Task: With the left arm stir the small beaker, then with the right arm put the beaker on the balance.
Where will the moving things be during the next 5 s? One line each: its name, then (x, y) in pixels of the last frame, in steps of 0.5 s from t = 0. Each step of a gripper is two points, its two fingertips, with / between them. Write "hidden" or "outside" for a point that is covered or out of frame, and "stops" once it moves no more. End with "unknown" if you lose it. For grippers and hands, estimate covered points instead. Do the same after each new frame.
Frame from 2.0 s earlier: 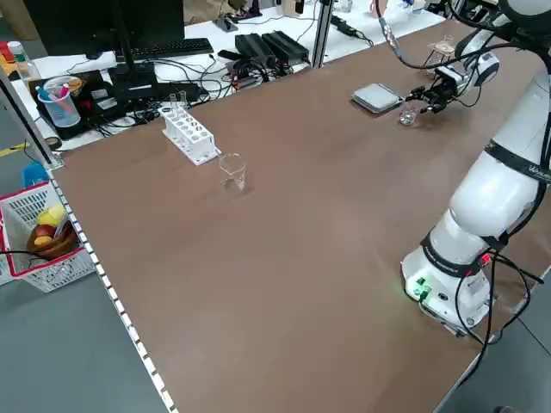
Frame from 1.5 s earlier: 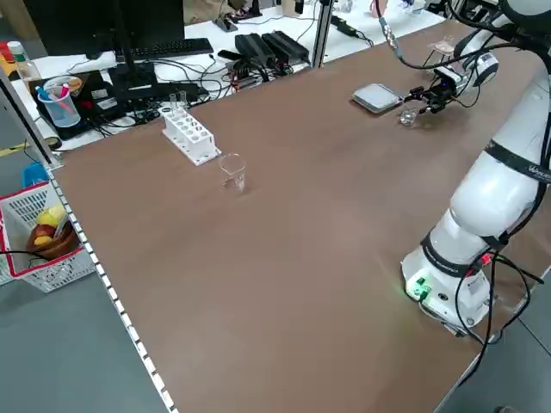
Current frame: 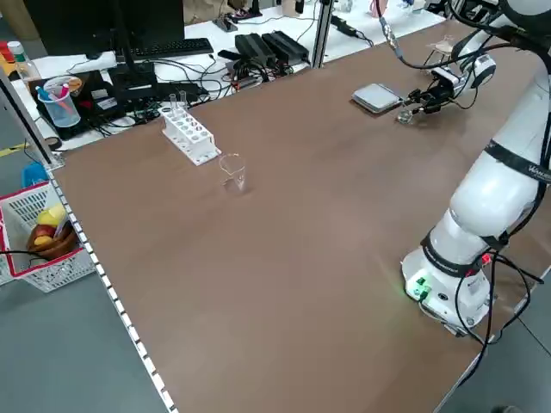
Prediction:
small glass beaker: (406, 111) (407, 105) (403, 94) (398, 82) (394, 77) (390, 79) (386, 81) stops
black robot gripper: (400, 104)/(412, 113) (401, 99)/(412, 108) (398, 87)/(408, 96) (395, 75)/(403, 84) (391, 69)/(399, 78) (387, 70)/(395, 80) (383, 72)/(391, 82) (381, 73)/(389, 83) (381, 72)/(390, 84) (381, 72)/(391, 84) (386, 65)/(396, 76)

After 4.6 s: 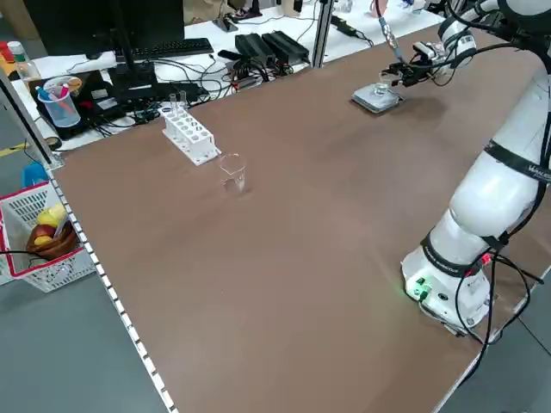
black robot gripper: (381, 71)/(392, 84) (387, 63)/(397, 74) (393, 55)/(402, 65) (397, 45)/(404, 53) (401, 36)/(407, 41) (404, 27)/(408, 30) (405, 20)/(408, 23) (408, 14)/(411, 18) (412, 9)/(413, 12) (419, 8)/(421, 10) (424, 7)/(426, 9)

